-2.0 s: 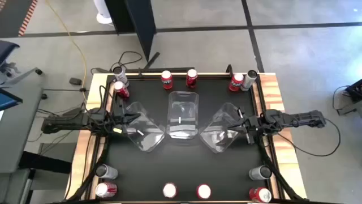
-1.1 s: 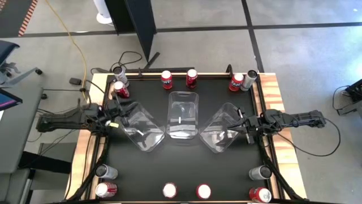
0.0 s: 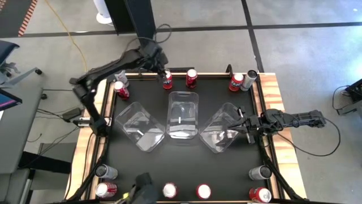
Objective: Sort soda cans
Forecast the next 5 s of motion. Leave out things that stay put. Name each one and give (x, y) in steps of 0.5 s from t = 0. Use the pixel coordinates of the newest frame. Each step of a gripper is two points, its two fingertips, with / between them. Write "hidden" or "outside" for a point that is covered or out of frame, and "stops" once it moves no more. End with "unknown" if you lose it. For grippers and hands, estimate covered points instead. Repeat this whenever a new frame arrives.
left gripper: (168, 73)/(163, 79) (171, 76)/(164, 82) (172, 76)/(163, 82) (173, 76)/(164, 83) (173, 77)/(165, 84) (173, 78)/(165, 85) (174, 78)/(166, 85) (174, 79)/(166, 86) (174, 79)/(166, 86) stops

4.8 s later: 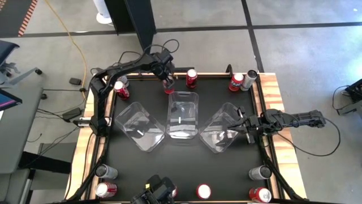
red soda can: (169, 85) (169, 85) (169, 85) (169, 85) (168, 83) (168, 80) (167, 75) (170, 80) (173, 84) (176, 90) (174, 96)
left gripper: (174, 82)/(166, 88) (175, 82)/(167, 88) (175, 82)/(167, 88) (175, 82)/(167, 88) (175, 81)/(167, 87) (174, 78)/(167, 84) (173, 72)/(164, 80) (175, 78)/(166, 86) (177, 85)/(168, 93) (179, 91)/(169, 99) (177, 98)/(168, 105)

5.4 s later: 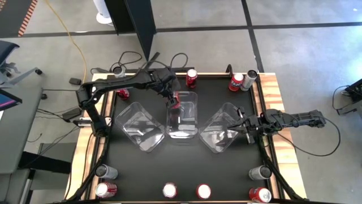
left gripper: (177, 101)/(169, 107) (179, 105)/(171, 111) (180, 104)/(171, 111) (181, 103)/(171, 110) (182, 99)/(171, 107) (184, 96)/(172, 103) (180, 89)/(169, 97) (172, 81)/(162, 90) (163, 89)/(157, 101) (165, 97)/(154, 111) (157, 95)/(146, 110)
right gripper: (227, 127)/(227, 129) (227, 127)/(227, 129) (227, 127)/(227, 129) (227, 127)/(227, 129) (227, 127)/(227, 129) (227, 127)/(227, 129) (230, 122)/(230, 124) (234, 114)/(234, 117) (242, 91)/(241, 99) (238, 73)/(234, 85) (237, 69)/(230, 79)

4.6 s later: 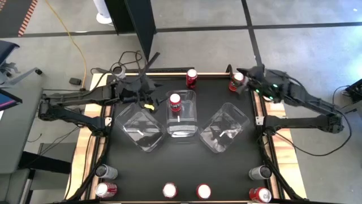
left gripper: (166, 98)/(154, 112) (155, 94)/(144, 110) (155, 95)/(144, 111) (156, 95)/(144, 111) (156, 96)/(144, 112) (157, 96)/(144, 112) (157, 96)/(144, 112) (157, 97)/(144, 112) (156, 99)/(143, 113) stops
right gripper: (237, 69)/(232, 83) (238, 69)/(229, 78) (241, 69)/(230, 76) (244, 70)/(232, 75) (248, 70)/(234, 74) (250, 72)/(236, 74) (252, 73)/(238, 74) (254, 75)/(240, 75) (255, 77)/(242, 75) stops

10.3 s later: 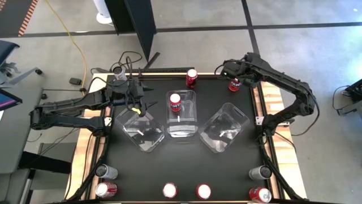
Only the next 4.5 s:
silver soda can: (248, 75) (233, 78) (224, 97) (225, 112) (225, 113) (225, 112) stops
right gripper: (253, 77)/(243, 73) (239, 77)/(227, 75) (230, 96)/(219, 96) (231, 111)/(220, 111) (231, 112)/(220, 112) (231, 111)/(220, 111) (230, 109)/(219, 109) (229, 109)/(218, 109) stops

